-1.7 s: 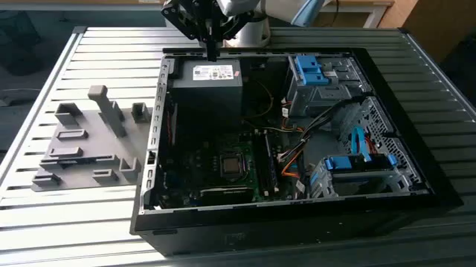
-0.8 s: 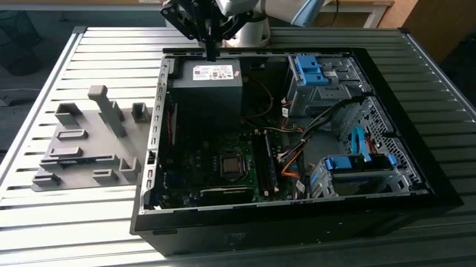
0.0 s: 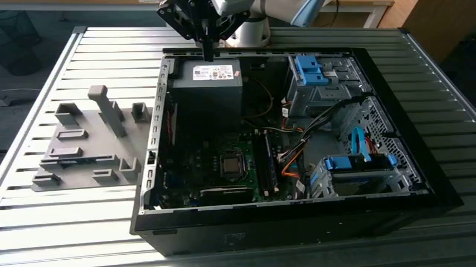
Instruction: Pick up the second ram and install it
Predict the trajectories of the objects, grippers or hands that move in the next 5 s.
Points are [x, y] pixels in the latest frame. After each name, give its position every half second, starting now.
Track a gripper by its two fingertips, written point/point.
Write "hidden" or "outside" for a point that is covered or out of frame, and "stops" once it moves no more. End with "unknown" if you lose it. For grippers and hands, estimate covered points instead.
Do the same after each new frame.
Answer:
gripper: [209, 67]/[209, 67] [208, 67]/[207, 67] [206, 67]/[206, 67] [205, 67]/[204, 67] [203, 67]/[203, 67] [202, 67]/[202, 67] [201, 67]/[201, 67] stops

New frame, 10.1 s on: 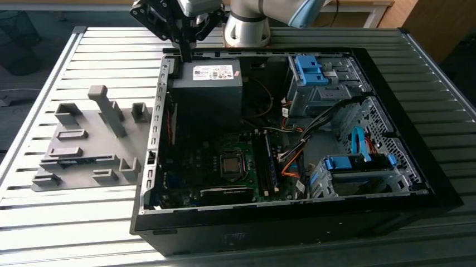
gripper: [188, 68]/[188, 68] [187, 68]/[187, 68] [186, 68]/[186, 68] [185, 68]/[185, 68] [184, 68]/[183, 68] [183, 68]/[182, 68] [182, 68]/[181, 68] [180, 68]/[180, 68] stops

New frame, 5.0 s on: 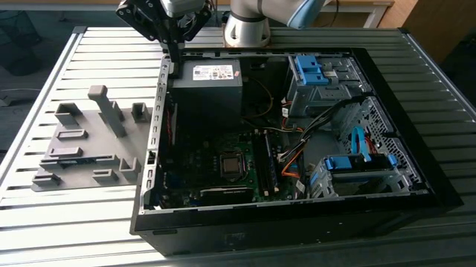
gripper: [177, 68]/[177, 68] [176, 68]/[176, 68] [175, 68]/[175, 68] [173, 69]/[173, 69] [170, 69]/[169, 69] [168, 69]/[167, 69] [166, 69]/[165, 69] [164, 69]/[163, 69] [162, 69]/[161, 69] [160, 69]/[160, 69] [158, 69]/[157, 69]

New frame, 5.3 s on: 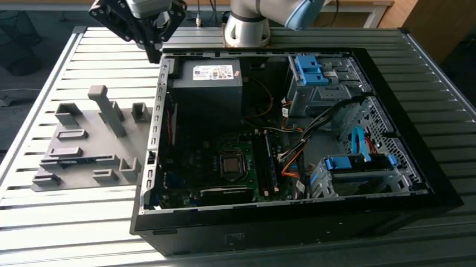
gripper: [156, 69]/[156, 69] [155, 69]/[154, 69] [153, 69]/[152, 69] [151, 70]/[151, 70] [149, 70]/[149, 70] [147, 70]/[147, 70] [145, 70]/[145, 70] [143, 70]/[143, 70] [141, 70]/[141, 70] stops

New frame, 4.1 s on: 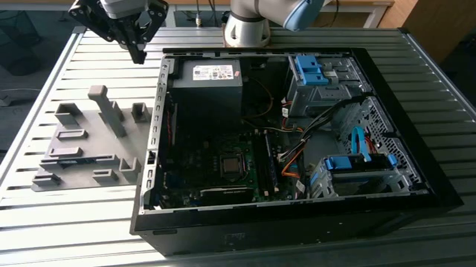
gripper: [141, 70]/[141, 70] [139, 70]/[139, 70] [137, 70]/[137, 70] [136, 70]/[135, 70] [134, 70]/[133, 70] [132, 70]/[132, 70] [130, 70]/[130, 70] [128, 71]/[128, 71] [126, 71]/[126, 71] [124, 71]/[124, 71] [122, 71]/[122, 71]

